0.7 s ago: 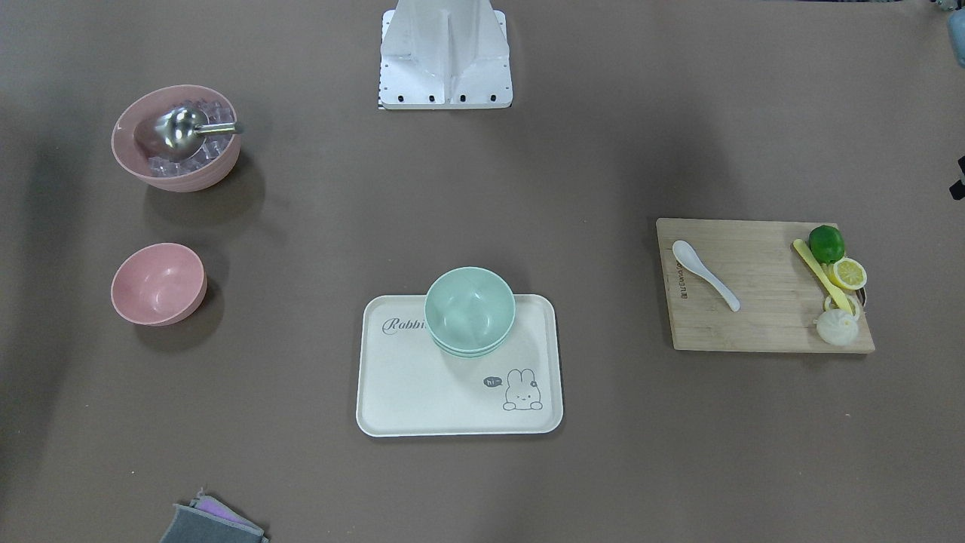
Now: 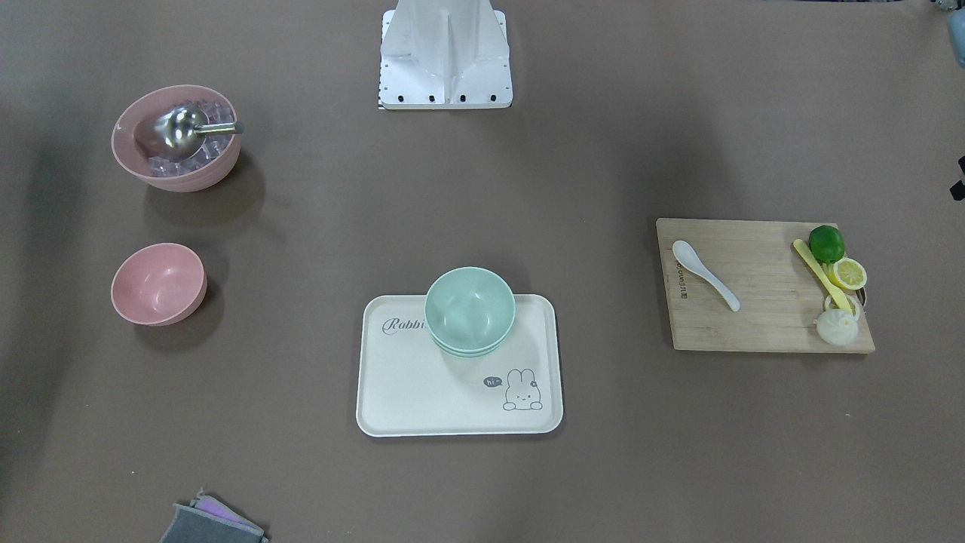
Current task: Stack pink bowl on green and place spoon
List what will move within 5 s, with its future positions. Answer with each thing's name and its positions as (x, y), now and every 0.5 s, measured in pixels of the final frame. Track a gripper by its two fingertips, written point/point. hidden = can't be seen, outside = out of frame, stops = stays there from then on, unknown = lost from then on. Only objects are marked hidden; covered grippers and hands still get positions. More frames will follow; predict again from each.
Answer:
small pink bowl: (158, 284) (158, 284) (158, 284) (158, 284) (158, 284) (158, 284) (172, 284) (254, 288) (339, 290) (435, 287) (459, 295)
robot's left gripper: outside/(956, 197) outside/(951, 194) outside/(937, 193) outside/(927, 192) outside/(920, 194) outside/(918, 196) (955, 219)/(898, 208) (839, 248)/(790, 256) (770, 268)/(723, 283) (733, 286)/(704, 298) (715, 291)/(705, 295)
robot's right gripper: outside outside outside outside (108, 264)/(51, 269) (153, 283)/(99, 285) (143, 291)/(127, 291) (189, 294)/(186, 294) (313, 289)/(310, 288) (405, 287)/(403, 286) (432, 283)/(430, 283)

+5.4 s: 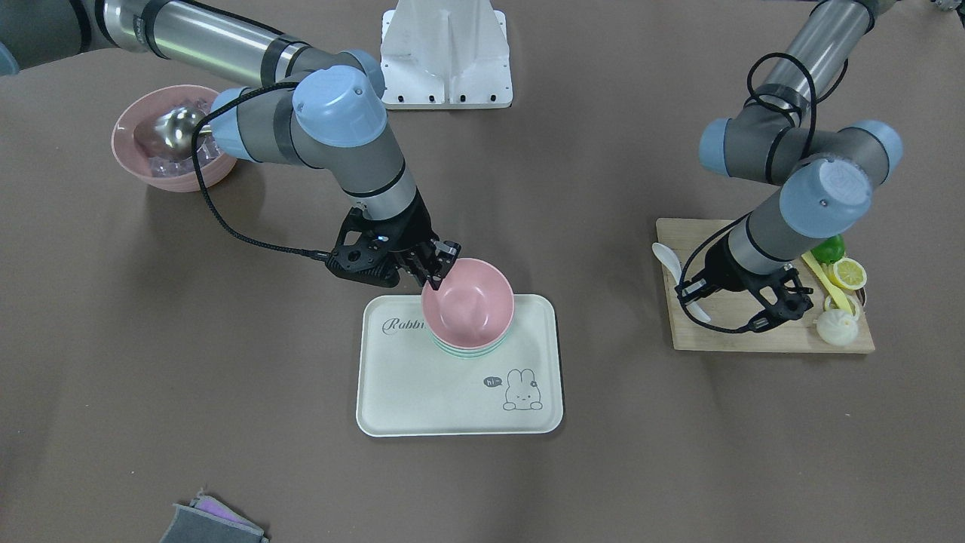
white spoon: (680, 281) (597, 286) (522, 310) (484, 323) stops
robot's left gripper: (688, 297)/(685, 298) (612, 305)/(608, 307) (523, 321)/(519, 323) (536, 318)/(506, 333) (722, 301)/(675, 305) (913, 280)/(859, 270) outside/(923, 233) outside/(923, 205) outside/(921, 191) outside/(920, 169) outside/(934, 161)
robot's right gripper: (436, 289)/(429, 288) (398, 293)/(356, 284) (273, 274)/(222, 269) (211, 269)/(159, 265) (109, 271)/(52, 273) outside outside outside outside outside outside

